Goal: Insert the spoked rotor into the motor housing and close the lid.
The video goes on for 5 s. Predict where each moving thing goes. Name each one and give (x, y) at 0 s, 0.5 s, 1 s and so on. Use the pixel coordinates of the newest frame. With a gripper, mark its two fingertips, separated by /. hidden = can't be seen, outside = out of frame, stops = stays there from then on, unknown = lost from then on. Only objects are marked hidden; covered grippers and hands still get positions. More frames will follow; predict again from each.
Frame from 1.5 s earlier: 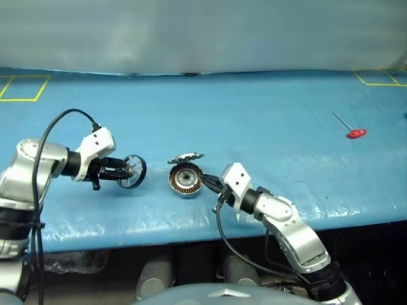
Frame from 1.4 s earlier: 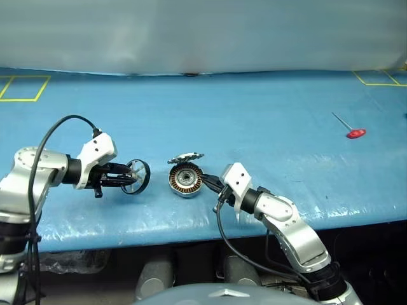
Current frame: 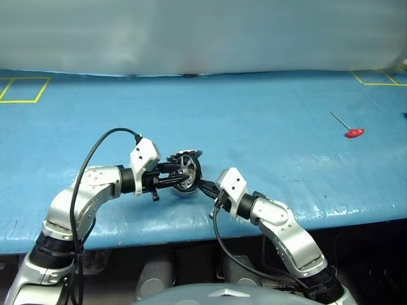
spoked rotor: (187, 173) (187, 168) (188, 163) (187, 157) (184, 150) (191, 163) (185, 169) (184, 171) stops
round silver motor lid: (184, 156) (184, 154) (184, 151) (183, 147) (183, 144) stops
left gripper: (182, 167)/(189, 177) (183, 163)/(190, 173) (184, 159)/(191, 168) (181, 154)/(188, 162) (179, 146)/(186, 154) (185, 157)/(192, 168) (179, 163)/(185, 175) (179, 165)/(184, 176) (178, 166)/(181, 177) stops

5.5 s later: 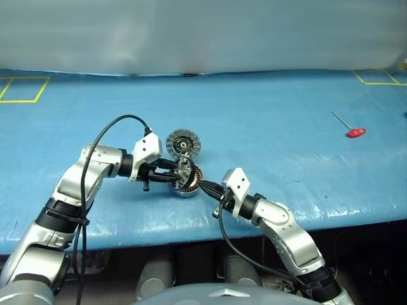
left gripper: (178, 166)/(181, 177) (180, 166)/(182, 177) (182, 165)/(184, 176) (183, 165)/(185, 176) (184, 165)/(187, 176) (186, 168)/(189, 179) (185, 168)/(188, 180) (181, 165)/(184, 176) stops

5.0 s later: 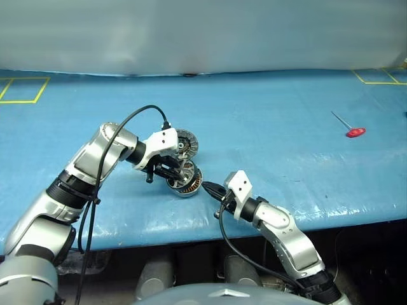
left gripper: (180, 166)/(183, 179) (182, 161)/(185, 179) (184, 154)/(188, 179) (179, 170)/(186, 188) (173, 179)/(175, 180) (175, 186)/(177, 188) (174, 185)/(176, 187) (174, 185)/(176, 187) (175, 188)/(177, 189) (171, 191)/(173, 193) (170, 190)/(172, 192)
right gripper: (202, 184)/(203, 182) (204, 184)/(206, 181) (206, 184)/(207, 182) (203, 175)/(205, 172) (182, 170)/(184, 168) (179, 171)/(181, 169) (180, 171)/(181, 169) (185, 154)/(187, 153) (179, 109)/(180, 107) (167, 124)/(168, 122) (165, 135)/(167, 133)

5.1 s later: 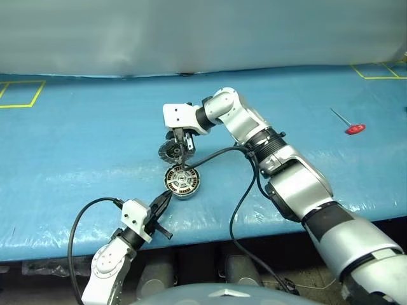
round silver motor lid: (177, 151) (180, 169) (181, 169) (181, 171) (182, 178) stops
right gripper: (165, 137)/(167, 135) (170, 161)/(171, 159) (171, 161)/(172, 159) (173, 164)/(175, 162) (176, 178)/(178, 176) (180, 162)/(181, 160) (179, 163)/(187, 156) (174, 165)/(189, 153) (170, 168)/(191, 151) (170, 176)/(188, 159) (171, 182)/(185, 166)

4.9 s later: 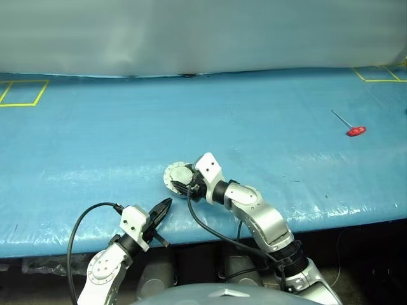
left gripper: (170, 198)/(172, 200) (171, 197)/(173, 199) (170, 196)/(172, 198) (162, 196)/(163, 198) (161, 196)/(163, 197) (151, 184)/(153, 185) (153, 173)/(155, 175) (156, 173)/(158, 175) (161, 178)/(162, 180) (164, 186)/(165, 189) (165, 192)/(166, 194)

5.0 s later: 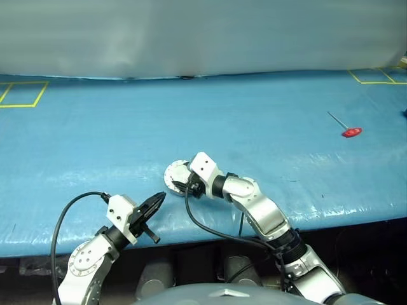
left gripper: (165, 192)/(166, 194) (165, 193)/(167, 194) (156, 166)/(158, 168) (162, 167)/(163, 170) (168, 169)/(168, 171) (173, 168)/(174, 170) (174, 168)/(174, 171) stops
right gripper: (172, 182)/(184, 164) (170, 180)/(184, 163) (171, 180)/(184, 163) (171, 180)/(185, 163) (172, 180)/(185, 163) (173, 180)/(186, 163) (172, 184)/(189, 162) (182, 185)/(200, 165) (191, 182)/(209, 170) (194, 177)/(202, 177) (201, 172)/(203, 171)

